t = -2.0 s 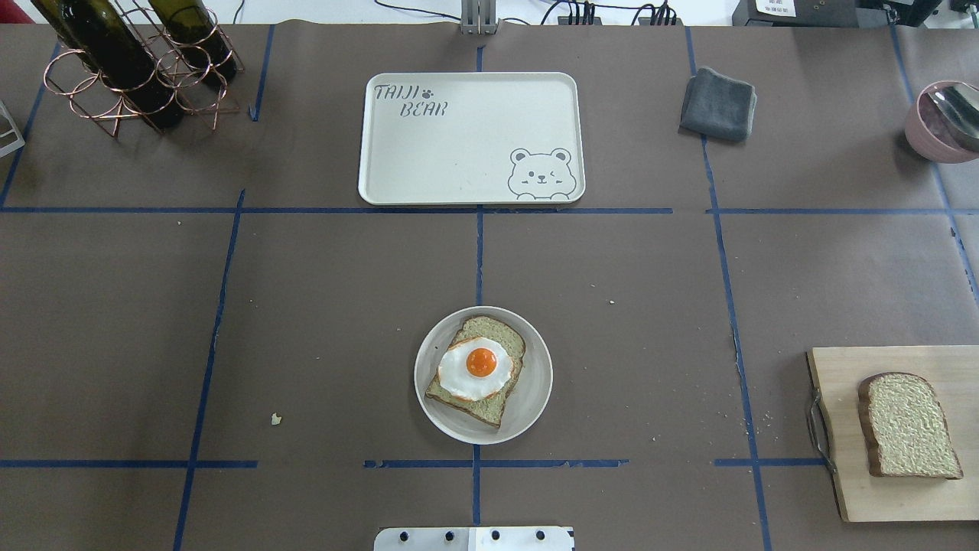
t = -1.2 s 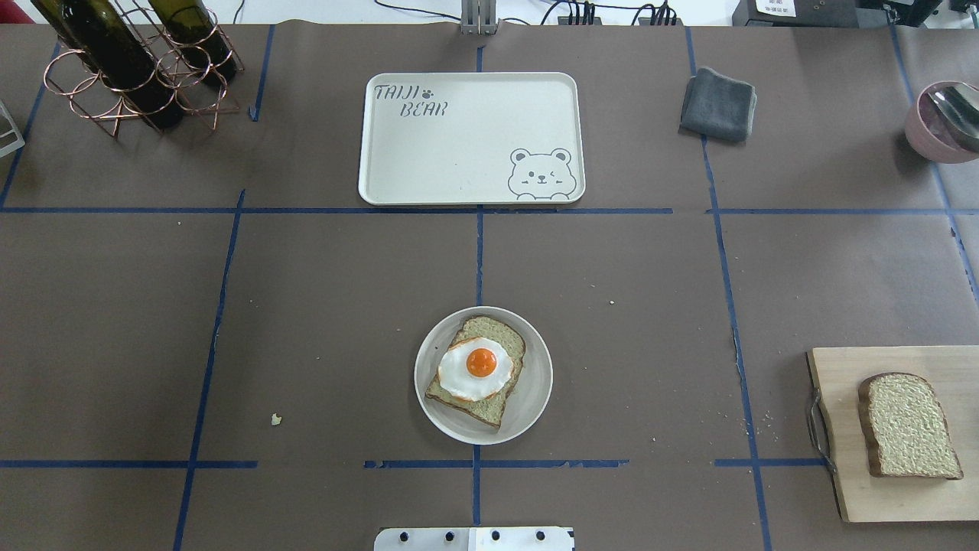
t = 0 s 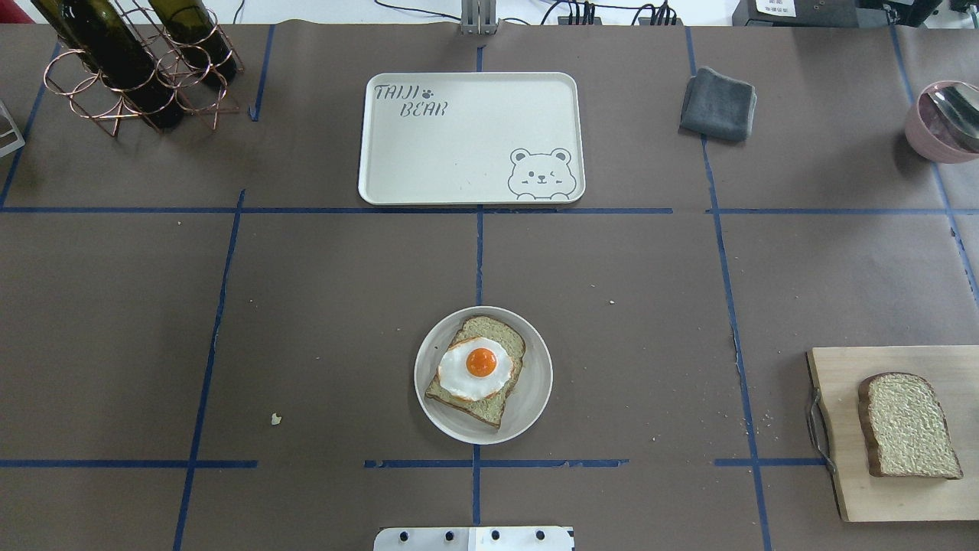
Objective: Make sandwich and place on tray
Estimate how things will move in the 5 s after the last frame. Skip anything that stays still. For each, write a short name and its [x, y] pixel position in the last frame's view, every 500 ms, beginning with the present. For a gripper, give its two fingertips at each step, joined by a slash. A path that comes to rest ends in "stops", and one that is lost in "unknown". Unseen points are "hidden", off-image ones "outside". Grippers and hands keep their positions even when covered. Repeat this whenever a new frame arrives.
plain bread slice: [909, 425] [909, 425] [909, 425] [909, 425] [909, 425] [909, 425] [909, 425] [910, 425] [903, 424] [880, 415] [821, 386]
robot's left gripper: outside [32, 192]/[85, 187] [128, 232]/[178, 220] [189, 249]/[240, 232] stops
robot's right gripper: [977, 217]/outside [943, 287]/outside [933, 355]/outside [928, 392]/outside [918, 409]/[968, 410] [926, 416]/[964, 418] [929, 422]/[962, 423] [929, 426]/[954, 426] [938, 427]/[942, 427] [918, 417]/[922, 417] [860, 381]/[862, 381]

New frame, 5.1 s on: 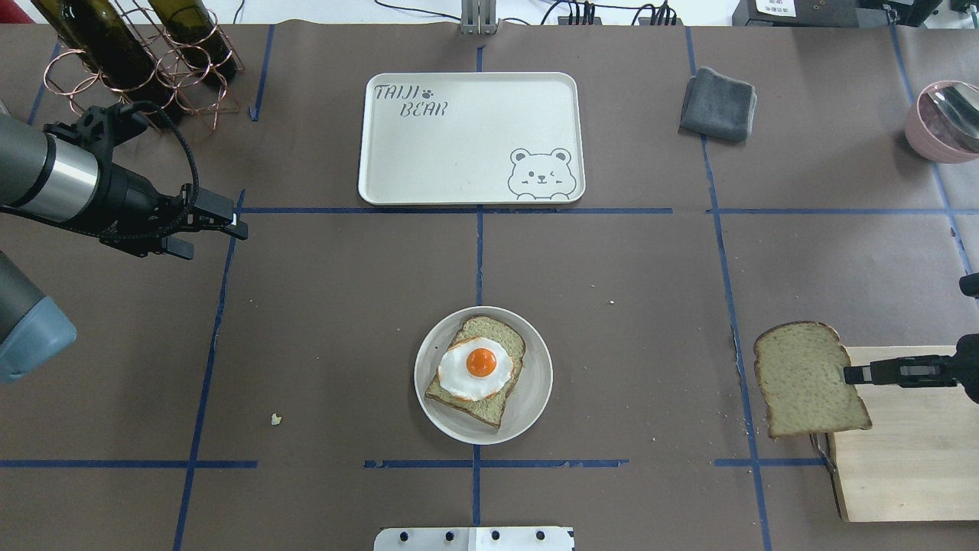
plain bread slice: [809, 380] [691, 309] [590, 281] [465, 350] [470, 358] [484, 358] stops
robot's left gripper: [192, 251]/[242, 233] [191, 251]/[242, 233] [193, 252]/[244, 235] [194, 253]/[244, 236] [195, 254]/[245, 236] [200, 254]/[250, 237] [226, 263]/[276, 247] [293, 292]/[343, 275] [354, 341]/[398, 326] [392, 366]/[424, 357] [402, 365]/[430, 357]
robot's right gripper: [843, 372]/[844, 372] [727, 306]/[728, 307] [577, 295]/[578, 295] [497, 353]/[499, 354] [503, 360]/[505, 360] [517, 362]/[519, 362] [507, 356]/[537, 362] [524, 326]/[584, 339] [596, 279]/[660, 284] [640, 267]/[704, 266] [666, 256]/[731, 254]

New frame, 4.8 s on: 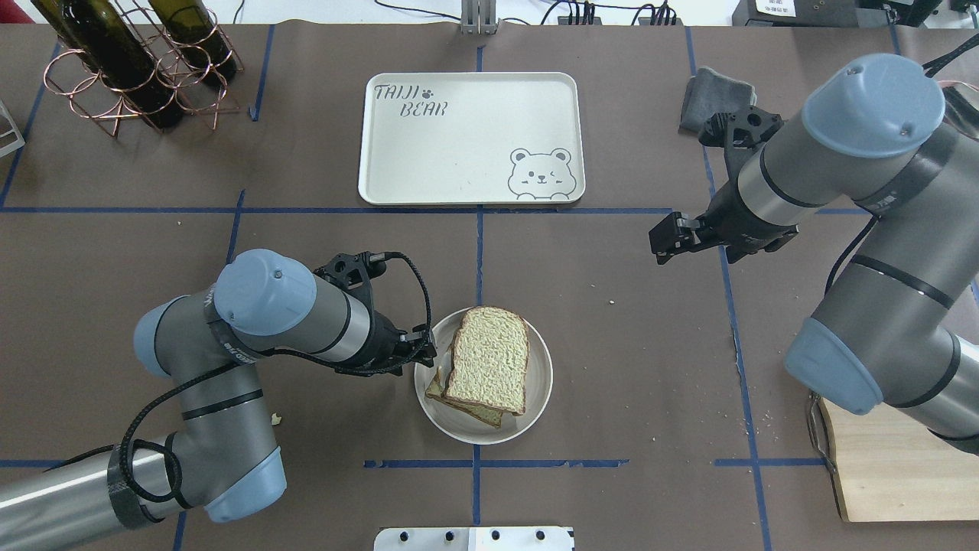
plain bread slice: [488, 361] [488, 361] [488, 361] [493, 349] [506, 328] [508, 278] [500, 211] [492, 155] [477, 112] stops
round white plate: [483, 375] [483, 375] [483, 375] [488, 367] [497, 351] [501, 301] [500, 235] [496, 180] [483, 133] [475, 136] [473, 137]
bread slice with egg topping: [477, 372] [477, 372] [477, 372] [482, 364] [491, 349] [496, 302] [496, 238] [493, 184] [479, 139] [472, 139] [470, 140]
fried egg: hidden hidden hidden hidden [494, 340] [493, 299] [492, 234] [489, 180] [476, 136] [470, 136] [468, 137]
robot's left gripper: [399, 366]/[428, 358] [408, 361]/[431, 355] [416, 363]/[434, 357] [421, 362]/[434, 359] [432, 357]/[435, 356] [441, 341]/[444, 340] [440, 288]/[442, 286] [450, 212]/[452, 209] [444, 173]/[446, 171] [440, 172]/[442, 169] [427, 191]/[446, 161]
robot's right gripper: [660, 259]/[724, 257] [670, 255]/[734, 254] [676, 256]/[740, 254] [679, 256]/[744, 255] [714, 251]/[779, 247] [787, 250]/[851, 237] [833, 241]/[896, 227] [889, 233]/[952, 217] [965, 222]/outside outside outside

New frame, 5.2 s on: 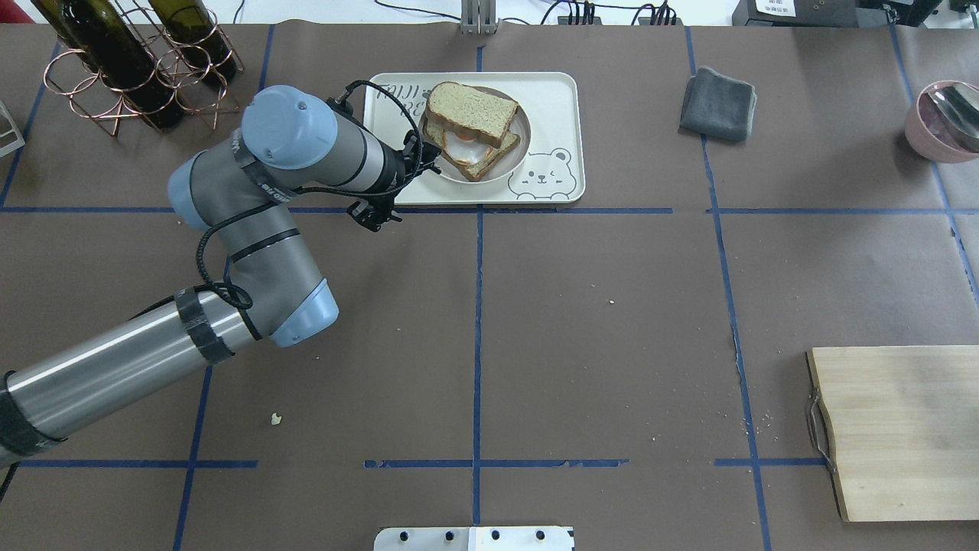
robot's left gripper: [399, 210]/[432, 170] [310, 213]/[361, 182] [177, 169]/[241, 153] outside/[60, 145] outside outside outside outside outside stops

